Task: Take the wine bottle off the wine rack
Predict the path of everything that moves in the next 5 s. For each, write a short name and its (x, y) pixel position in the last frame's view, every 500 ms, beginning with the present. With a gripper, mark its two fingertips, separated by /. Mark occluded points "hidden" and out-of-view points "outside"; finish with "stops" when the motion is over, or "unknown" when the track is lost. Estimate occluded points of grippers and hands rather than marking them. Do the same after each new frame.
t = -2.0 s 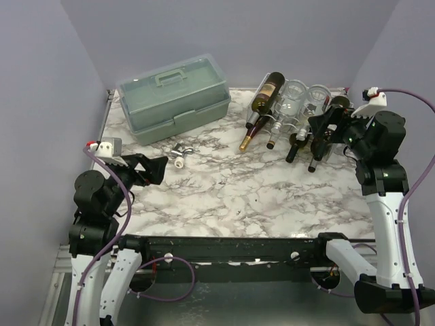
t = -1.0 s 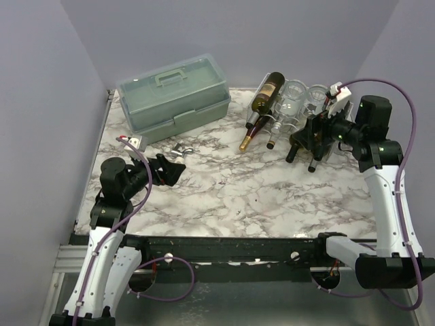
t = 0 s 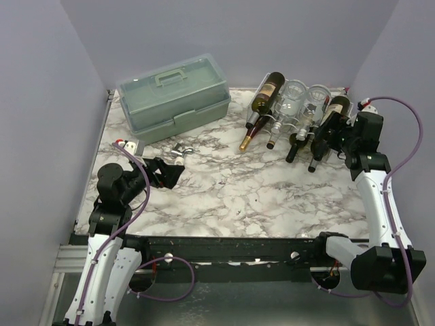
green wine bottle with white label: (332, 118) (332, 118) (332, 118) (332, 118) (332, 118) (332, 118) (332, 118) (331, 120) (336, 116) (342, 111) (344, 107)
robot's right gripper: (316, 130)/(336, 140) (314, 134)/(332, 144) (312, 139)/(329, 148) (311, 143)/(325, 152) (312, 145)/(324, 153) (313, 144)/(324, 151) (316, 146)/(321, 149) (316, 146)/(322, 149) (321, 143)/(326, 147) (327, 137)/(333, 141) (327, 135)/(333, 139)

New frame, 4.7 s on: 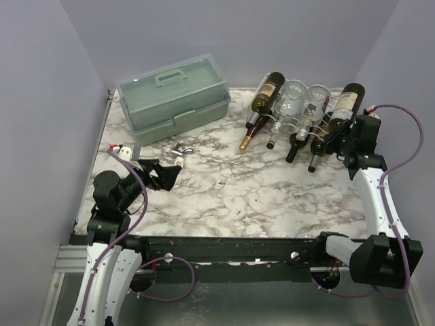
green wine bottle with white label: (344, 109) (344, 105) (344, 102) (336, 100) (315, 104) (294, 119) (275, 141) (255, 166) (241, 183) stops
robot's left gripper: (159, 159)/(180, 165) (159, 159)/(180, 166) (159, 159)/(180, 166) (161, 159)/(181, 166) (171, 162)/(188, 174) (191, 170)/(205, 189) (214, 176)/(225, 203) (230, 172)/(234, 198) (240, 174)/(241, 200) (246, 176)/(246, 202) (247, 174)/(248, 199)
robot's right gripper: (327, 137)/(333, 141) (329, 131)/(335, 135) (331, 127)/(336, 132) (326, 128)/(332, 131) (313, 136)/(319, 136) (302, 152)/(307, 149) (298, 168)/(302, 164) (280, 189)/(282, 184) (267, 199)/(269, 194) stops

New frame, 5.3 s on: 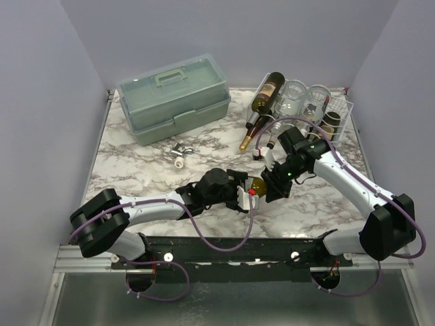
green wine bottle with white label: (239, 185) (238, 186) (235, 188) (236, 190) (235, 191) (235, 190) (235, 189) (236, 190) (240, 190) (245, 188) (248, 187)
robot's left gripper: (247, 174)/(248, 195) (247, 175)/(247, 196) (244, 180)/(245, 200) (243, 181)/(246, 201) (239, 182)/(246, 201) (236, 179)/(247, 197) (237, 178)/(249, 195) (237, 180)/(248, 196) (237, 172)/(252, 193) (242, 159)/(257, 181) (255, 159)/(265, 176)
robot's right gripper: (266, 200)/(268, 195) (265, 200)/(267, 196) (260, 204)/(264, 192) (263, 189)/(266, 173) (262, 168)/(264, 145) (257, 175)/(259, 153) (252, 174)/(251, 158) (248, 170)/(248, 164) (248, 165)/(247, 158) stops

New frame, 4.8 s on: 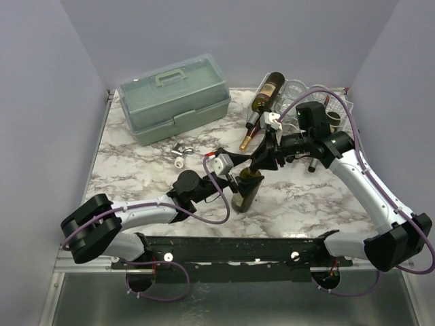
green wine bottle with white label: (247, 187) (248, 187) (247, 187) (237, 188) (208, 176) (175, 160) (146, 148) (125, 141) (116, 133) (113, 130) (113, 130)
robot's left gripper: (252, 156)/(264, 175) (257, 162)/(264, 173) (259, 162)/(263, 168) (247, 163)/(251, 169) (212, 149)/(217, 153) (168, 129)/(174, 131) (130, 118)/(137, 117) (102, 116)/(108, 114) (94, 102)/(100, 100) (96, 102)/(103, 100) (87, 99)/(103, 95)
robot's right gripper: (250, 166)/(249, 159) (250, 166)/(249, 159) (250, 170)/(249, 152) (266, 167)/(264, 143) (269, 174)/(271, 153) (269, 180)/(271, 158) (270, 181)/(271, 159) (269, 181)/(271, 158) (269, 183)/(271, 161) stops

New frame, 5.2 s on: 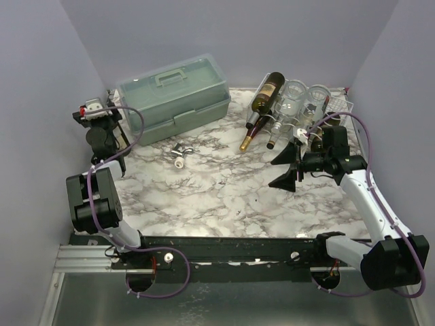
robot's left gripper: (85, 104)/(107, 98) (74, 115)/(98, 102) (89, 135)/(111, 121) (113, 143)/(134, 130) (149, 153)/(171, 152) (156, 157)/(177, 161) stops
robot's right gripper: (269, 183)/(271, 163) (270, 183)/(272, 162) (270, 181)/(273, 159) (271, 179)/(275, 157) (275, 169)/(282, 148) (277, 148)/(290, 133) (284, 127)/(304, 124) (288, 123)/(310, 125) (289, 121)/(309, 125) (296, 120)/(316, 127) (296, 121)/(313, 128)

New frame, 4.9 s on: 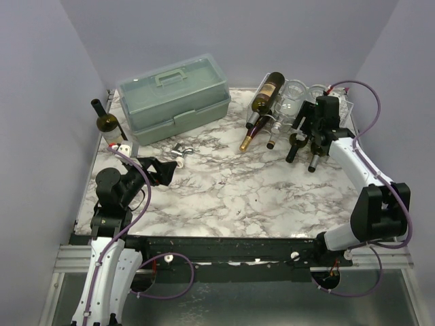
clear glass bottle: (313, 109) (313, 109) (313, 109) (313, 109) (313, 109) (314, 111) (319, 114) (322, 112) (321, 111) (314, 114) (298, 123)
robot's left gripper: (154, 157)/(176, 161) (154, 157)/(175, 161) (154, 157)/(175, 161) (154, 157)/(175, 161) (154, 157)/(175, 161) (153, 157)/(175, 161) (153, 157)/(175, 161) (153, 157)/(175, 161) (157, 157)/(178, 163) (162, 157)/(182, 165) (170, 158)/(187, 169)
robot's right gripper: (296, 122)/(313, 129) (297, 123)/(310, 129) (298, 124)/(308, 129) (298, 126)/(306, 130) (299, 126)/(306, 129) (301, 129)/(308, 133) (308, 131)/(314, 135) (311, 128)/(318, 131) (312, 132)/(319, 135) (308, 139)/(315, 140) (296, 149)/(303, 149)

